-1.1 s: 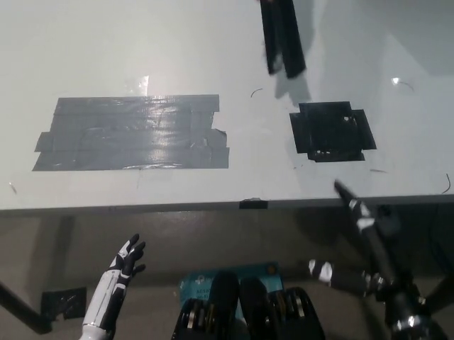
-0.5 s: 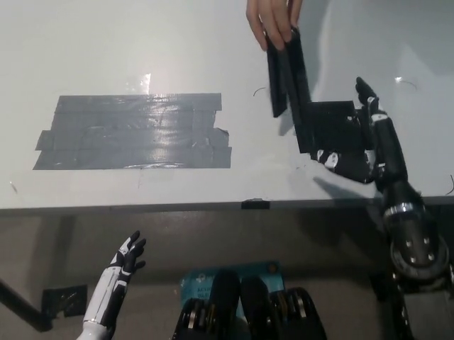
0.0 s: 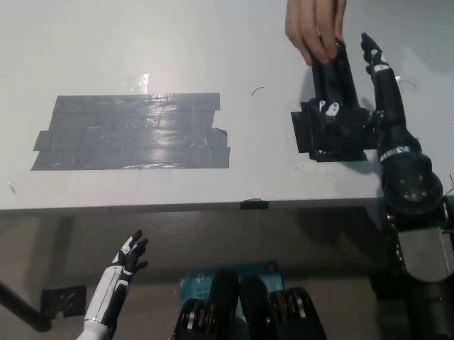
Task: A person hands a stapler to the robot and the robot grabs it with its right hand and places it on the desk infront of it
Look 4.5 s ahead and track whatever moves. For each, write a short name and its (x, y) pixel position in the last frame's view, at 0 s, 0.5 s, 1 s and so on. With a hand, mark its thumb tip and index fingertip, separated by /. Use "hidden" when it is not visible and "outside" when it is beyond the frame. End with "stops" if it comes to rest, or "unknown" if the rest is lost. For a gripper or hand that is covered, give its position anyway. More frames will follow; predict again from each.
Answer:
black stapler: (336, 86) (337, 76) (356, 84) (366, 70) (311, 94) (287, 138) (284, 140) (282, 148) stops
left robot hand: (147, 263)/(140, 231) (150, 263)/(142, 229) (151, 259)/(142, 225) (151, 257)/(143, 223) (151, 256)/(143, 222) (153, 257)/(145, 223) (155, 258)/(148, 223) (158, 260)/(151, 224) (157, 262)/(151, 227) (153, 266)/(148, 233)
right robot hand: (311, 102)/(364, 34) (294, 92)/(345, 18) (329, 97)/(367, 58) (340, 72)/(381, 39) (288, 107)/(315, 64) (270, 146)/(277, 107) (268, 147)/(266, 98) (272, 137)/(273, 71) (277, 90)/(306, 3) (294, 150)/(309, 13)
human hand: (339, 40)/(333, 57) (336, 32)/(323, 48) (363, 53)/(349, 66) (342, 19)/(327, 14) outside outside outside outside outside outside

